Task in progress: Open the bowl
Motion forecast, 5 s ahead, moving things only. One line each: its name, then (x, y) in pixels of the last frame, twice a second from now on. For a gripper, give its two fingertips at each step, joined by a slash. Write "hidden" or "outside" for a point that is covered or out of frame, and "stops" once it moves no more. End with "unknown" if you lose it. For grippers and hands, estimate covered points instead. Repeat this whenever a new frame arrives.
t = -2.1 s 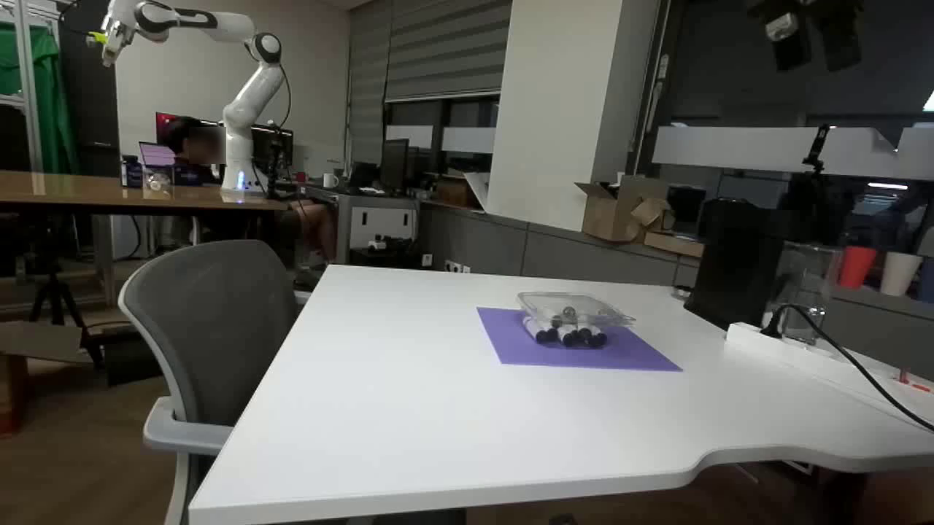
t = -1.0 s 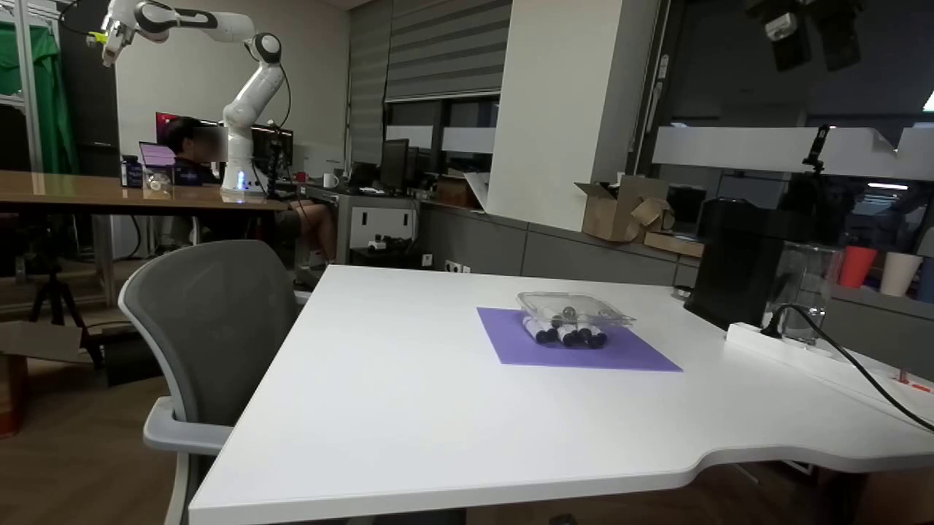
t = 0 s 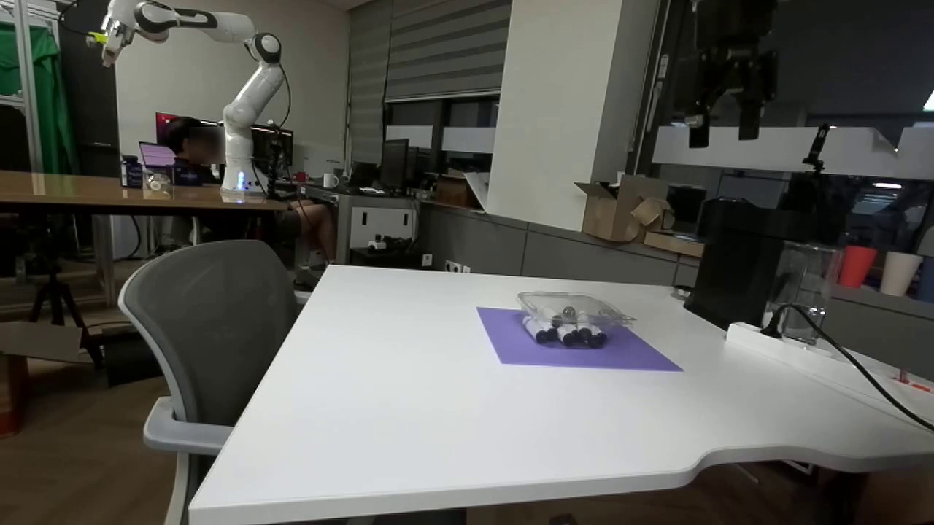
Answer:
gripper: (744, 138)/(700, 146) (710, 223)/(664, 227) (694, 263)/(647, 264) (693, 261)/(646, 261) (668, 284)/(624, 279) (658, 303)/(617, 294) (645, 311)/(604, 298) (624, 319)/(586, 303) (621, 319)/(584, 302) (614, 311)/(578, 294) (614, 304)/(578, 287)

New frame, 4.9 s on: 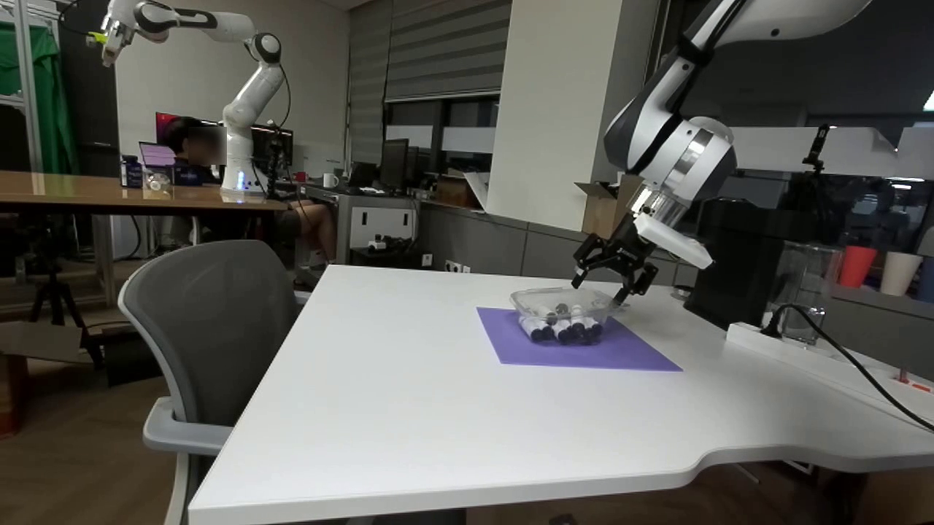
clear plastic lid: (563, 298) (569, 304) (569, 305) (569, 305) (568, 298) (567, 281) (563, 287) (558, 277) (553, 267) (548, 284) (543, 300)
gripper: (613, 305)/(577, 287) (619, 305)/(582, 289) (623, 308)/(586, 291) (620, 310)/(584, 293) (615, 304)/(579, 283) (607, 282)/(574, 255) (609, 298)/(572, 273) (594, 290)/(559, 262) (592, 260)/(562, 232) (578, 241)/(552, 211) (567, 248)/(541, 220)

